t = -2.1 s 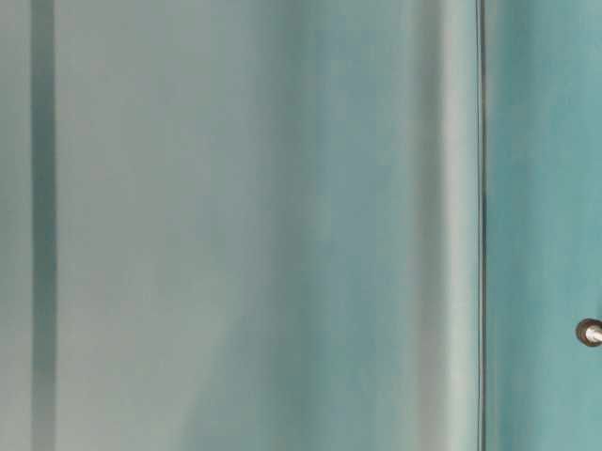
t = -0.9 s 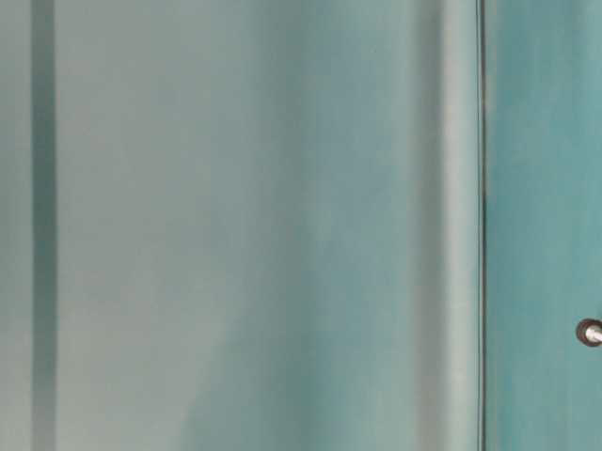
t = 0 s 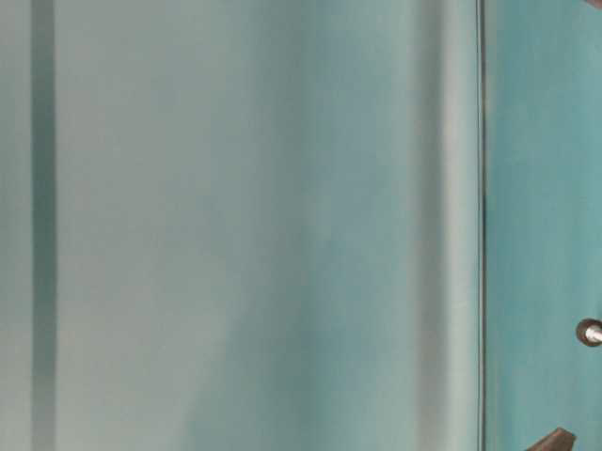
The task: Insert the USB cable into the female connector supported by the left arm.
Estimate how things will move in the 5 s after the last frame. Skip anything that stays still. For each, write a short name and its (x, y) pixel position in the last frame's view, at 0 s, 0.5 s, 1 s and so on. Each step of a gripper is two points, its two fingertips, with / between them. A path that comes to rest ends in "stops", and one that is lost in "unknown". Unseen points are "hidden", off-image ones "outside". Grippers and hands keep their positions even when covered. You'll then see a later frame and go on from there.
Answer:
USB cable with silver plug: hidden hidden hidden hidden hidden hidden (595, 147) (595, 206) (596, 265) (596, 303) hidden
left gripper: (567, 432)/(600, 449) (566, 436)/(600, 449) (566, 435)/(600, 449) (565, 434)/(600, 449) (564, 433)/(600, 449) (587, 418)/(600, 442) (600, 406)/(600, 434) (600, 399)/(600, 426) (600, 392)/(600, 418) (600, 388)/(600, 413) (600, 389)/(600, 413)
right gripper: outside outside outside outside outside outside (593, 125)/(600, 120) (593, 183)/(600, 178) (593, 241)/(600, 237) (594, 278)/(600, 274) outside

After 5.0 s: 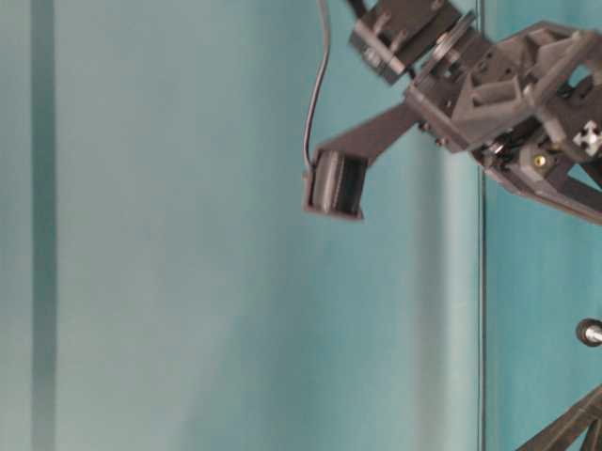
left gripper: (600, 389)/(600, 413) (600, 382)/(600, 404) (600, 397)/(600, 419) (600, 412)/(600, 433) (600, 421)/(600, 441) (600, 398)/(600, 420) (600, 382)/(600, 404) (600, 379)/(600, 401) stops

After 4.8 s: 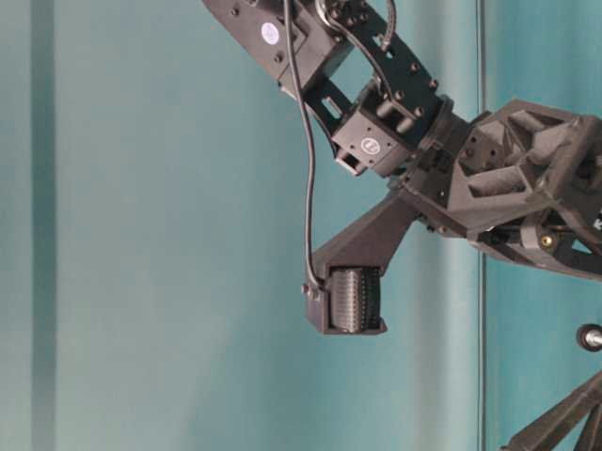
left gripper: (600, 375)/(600, 397) (600, 376)/(600, 398) (600, 376)/(600, 398) (600, 382)/(600, 408) (600, 389)/(600, 416) (600, 387)/(600, 416) (600, 386)/(600, 415) (600, 387)/(600, 417) (600, 385)/(600, 412) (600, 382)/(600, 407) (600, 377)/(600, 400)

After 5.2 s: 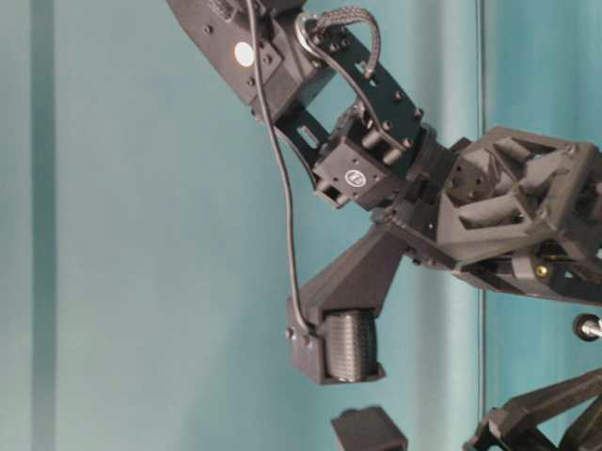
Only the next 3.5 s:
black round connector with metal stem: (588, 327) (591, 326) (592, 325) (593, 316) stops
left gripper: (600, 375)/(600, 397) (600, 374)/(600, 397) (597, 391)/(599, 409) (591, 411)/(596, 419) outside outside outside outside
right gripper: outside outside outside outside (507, 98)/(540, 80) (412, 35)/(425, 3) (380, 30)/(392, 1) outside

